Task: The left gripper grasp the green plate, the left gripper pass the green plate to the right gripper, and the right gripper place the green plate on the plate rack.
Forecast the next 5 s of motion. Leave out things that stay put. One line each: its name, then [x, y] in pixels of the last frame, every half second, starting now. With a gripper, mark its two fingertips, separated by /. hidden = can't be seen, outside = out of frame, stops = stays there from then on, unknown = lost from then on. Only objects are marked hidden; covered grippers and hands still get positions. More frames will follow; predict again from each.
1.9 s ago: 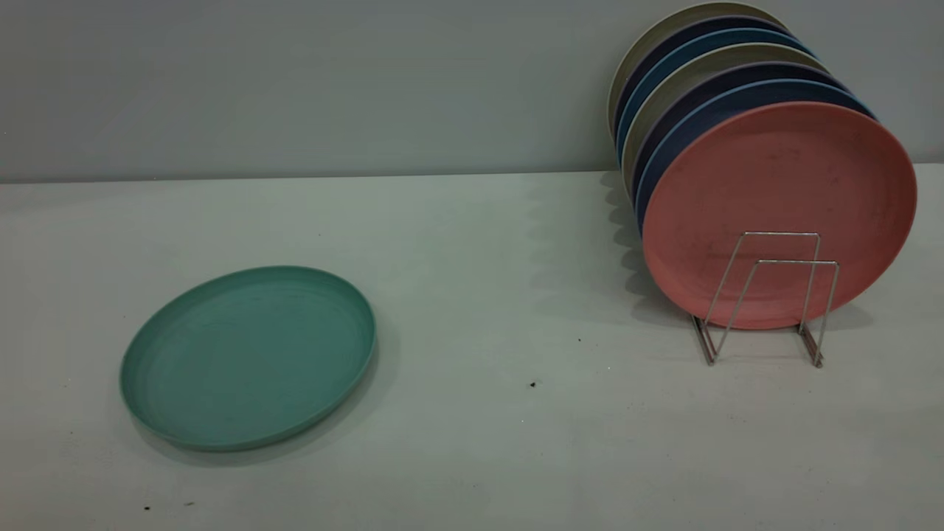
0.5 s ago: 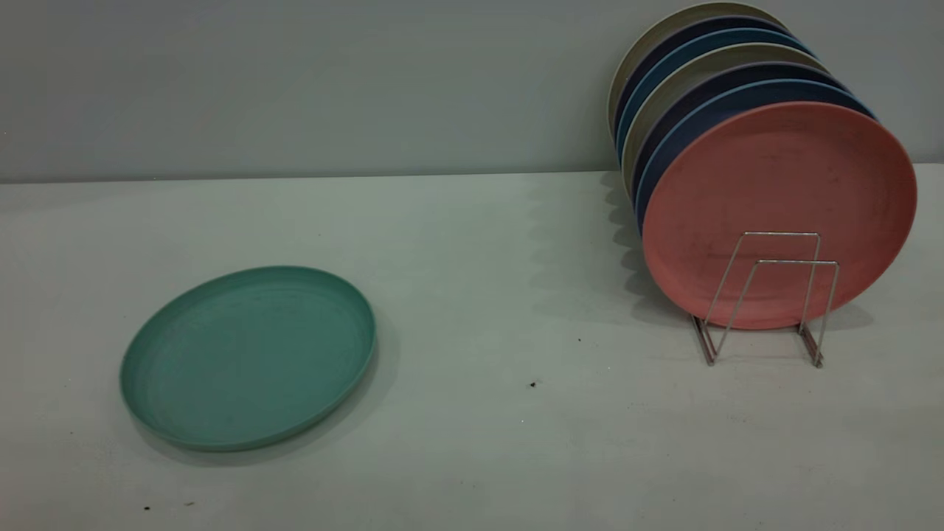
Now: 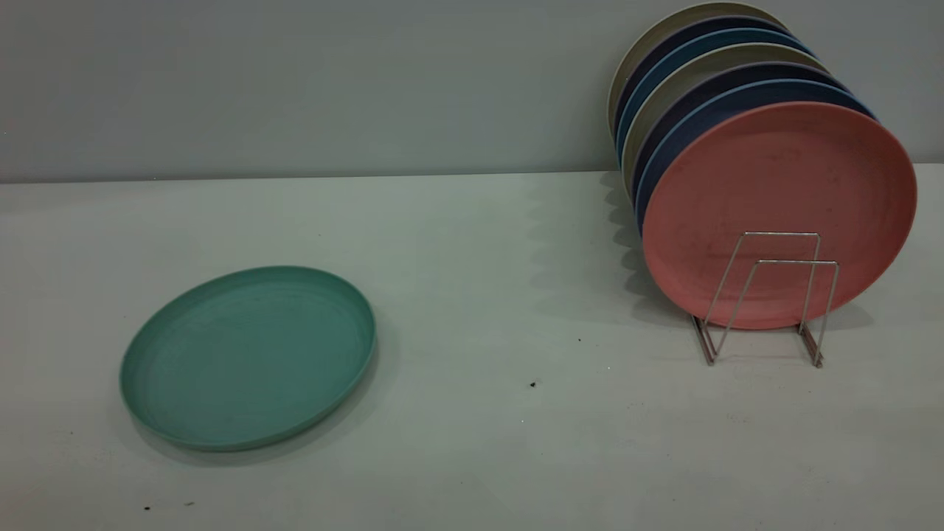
green plate: [249, 357] [249, 357] [249, 357] [249, 357] [253, 346] [257, 336] [261, 326] [327, 294] [392, 262] [458, 230] [476, 227]
robot's left gripper: outside outside [0, 274]/[69, 244] [78, 316]/[126, 277] [113, 405]/[156, 364] [148, 414]/[176, 385] [161, 370]/[163, 369] [211, 271]/[212, 271] [300, 258]/[302, 258] [341, 244]/[342, 243] [358, 246]/[359, 245]
robot's right gripper: outside outside outside outside outside outside outside [799, 160]/[829, 171] [684, 218]/[705, 231] [664, 228]/[683, 239] [635, 207]/[653, 218]

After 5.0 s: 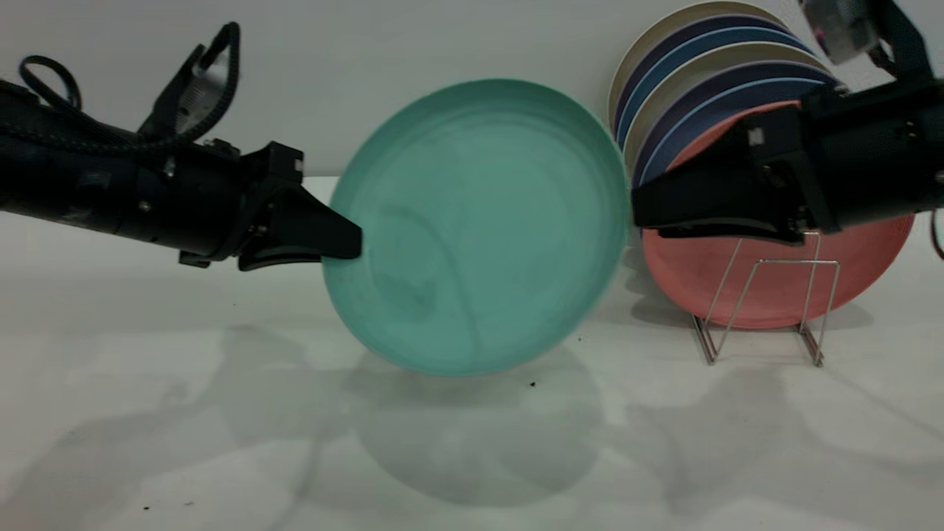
green plate: [476, 227] [530, 248] [564, 264] [597, 284] [644, 262] [779, 185] [825, 129] [835, 115] [832, 122] [822, 132] [806, 168]
robot's left gripper: [358, 246]/[359, 245] [414, 263]/[415, 262] [422, 264]/[423, 264] [385, 292]/[426, 274] [210, 324]/[263, 306] [106, 336]/[156, 319] [105, 336]/[156, 319] [104, 336]/[155, 320] [103, 332]/[154, 316] stops
robot's right gripper: [635, 207]/[653, 218] [618, 217]/[638, 225] [636, 231]/[643, 234] [665, 250]/[673, 251] [685, 222]/[692, 219] [828, 117]/[827, 107] [853, 37]/[849, 25] [837, 16]/[833, 6] [838, 44]/[835, 34] [826, 65]/[824, 55] [818, 81]/[813, 60]

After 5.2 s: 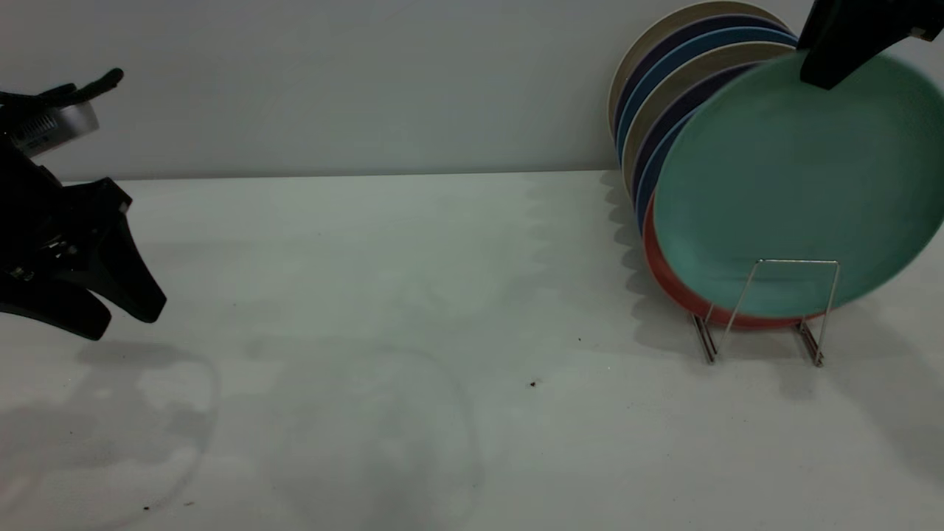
green plate: [801, 183] [795, 242] stops
robot's left gripper: [104, 327]/[155, 311] [106, 323]/[157, 306] outside/[43, 322] outside outside outside outside outside outside outside outside
robot's right gripper: [813, 84]/[808, 63] [814, 108]/[817, 94] [853, 134]/[881, 135] outside outside outside outside outside outside outside outside

